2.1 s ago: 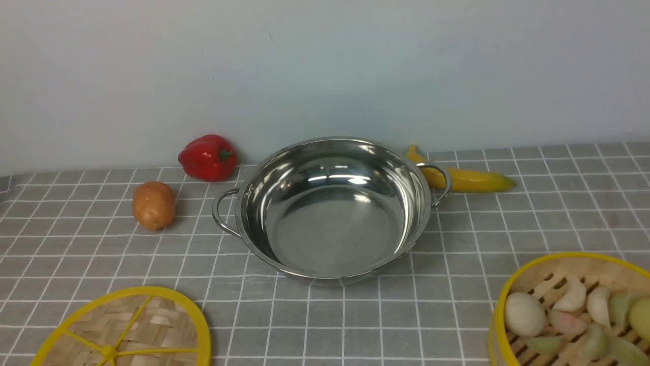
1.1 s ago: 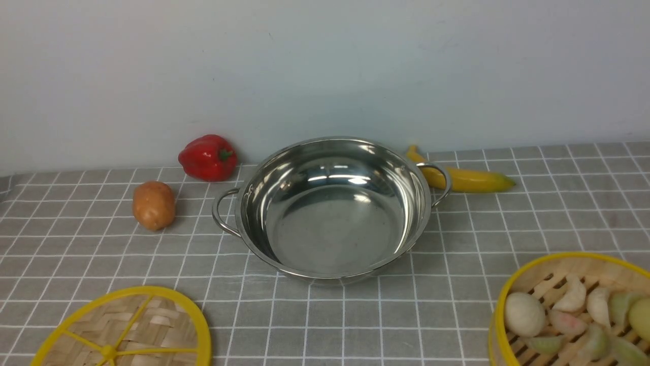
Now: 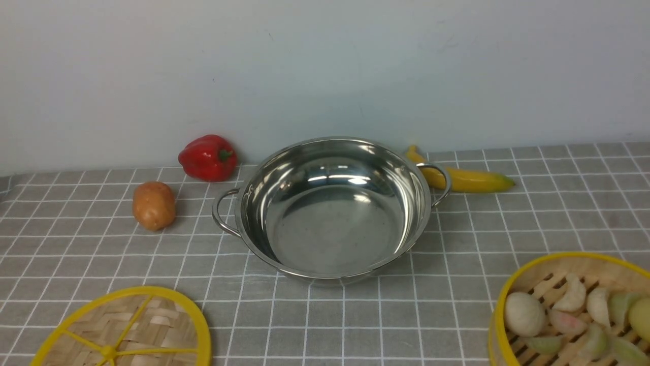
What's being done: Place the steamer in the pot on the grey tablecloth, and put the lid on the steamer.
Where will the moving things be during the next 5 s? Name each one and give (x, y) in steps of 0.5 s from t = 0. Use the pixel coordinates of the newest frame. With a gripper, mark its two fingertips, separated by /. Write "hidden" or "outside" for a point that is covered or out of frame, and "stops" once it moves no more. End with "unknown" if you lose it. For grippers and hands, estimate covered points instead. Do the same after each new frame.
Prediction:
yellow-rimmed bamboo steamer with food: (581, 329) (581, 329) (582, 329) (581, 299) (527, 232) (399, 176) (341, 183) (336, 206) stops
robot's right gripper: outside outside outside outside (526, 246)/(529, 240) (369, 214)/(370, 208) (329, 238)/(329, 233) (330, 264)/(331, 259) (334, 244)/(337, 202) (397, 50)/(397, 50) outside

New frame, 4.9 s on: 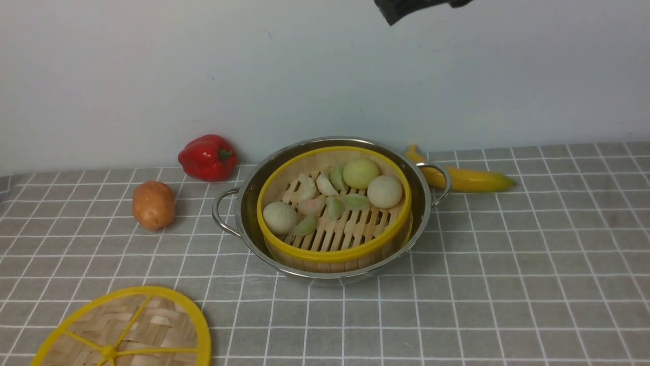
robot's left gripper: outside outside outside outside outside outside outside outside/(1, 318) outside (67, 344)/(89, 348) (99, 346)/(120, 348)
robot's right gripper: outside (636, 131)/(638, 131) outside outside outside outside outside stops

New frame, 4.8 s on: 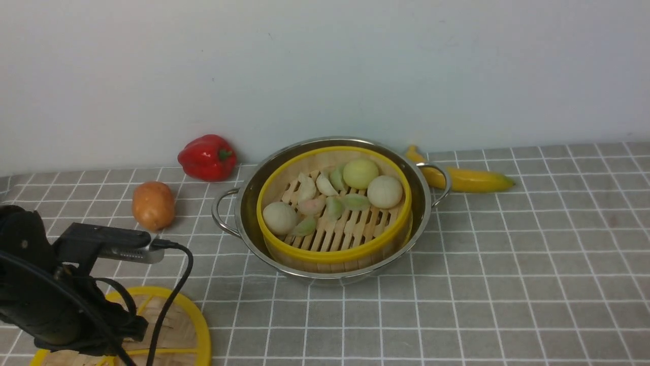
yellow-rimmed woven bamboo lid: (118, 356) (118, 356) (113, 264) (214, 151) (298, 172) (325, 162) (314, 153) (308, 182) (321, 185) stops
robot's left gripper: (93, 342)/(114, 345) (104, 357)/(114, 357) (99, 249)/(108, 252) (190, 130)/(195, 136) (307, 151)/(309, 159) (318, 151)/(321, 158) (309, 127)/(312, 134) (298, 160)/(301, 167) (318, 169)/(320, 176) (316, 162)/(318, 169) (317, 160)/(319, 167)

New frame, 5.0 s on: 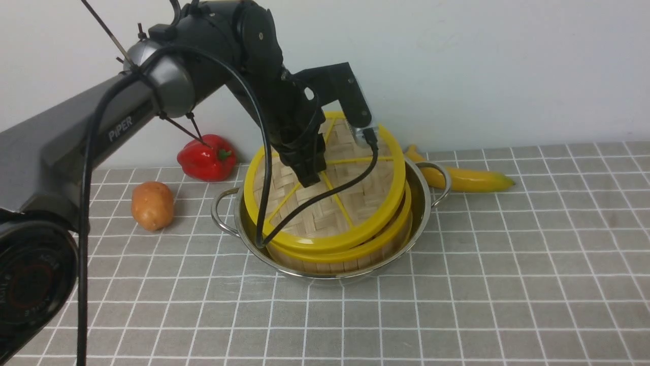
yellow-rimmed woven bamboo lid: (325, 183) (331, 187) (331, 197) (331, 197) (328, 195) (328, 189) (330, 188) (331, 188) (331, 191) (331, 195) (332, 198)
robot's left gripper: (317, 160)/(319, 167) (323, 161)/(325, 168) (324, 176)/(327, 183) (324, 172)/(326, 179) (320, 176)/(321, 183) (319, 166)/(321, 173) (321, 164)/(323, 172) (324, 163)/(326, 170) (325, 163)/(327, 171) stops

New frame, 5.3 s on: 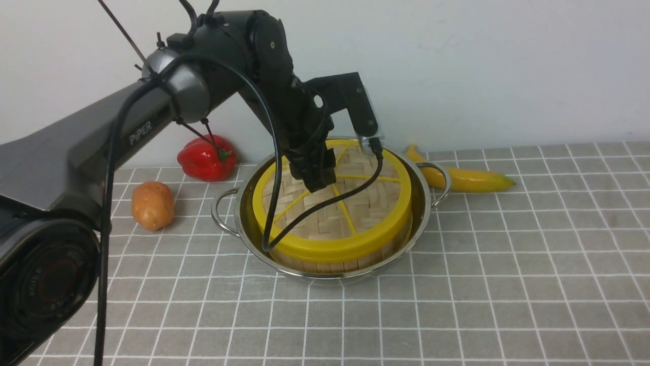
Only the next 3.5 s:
robot's left gripper: (323, 159)/(330, 181) (312, 123)/(323, 146) (296, 22)/(318, 46) (162, 81)/(195, 96) outside/(21, 322) outside outside outside

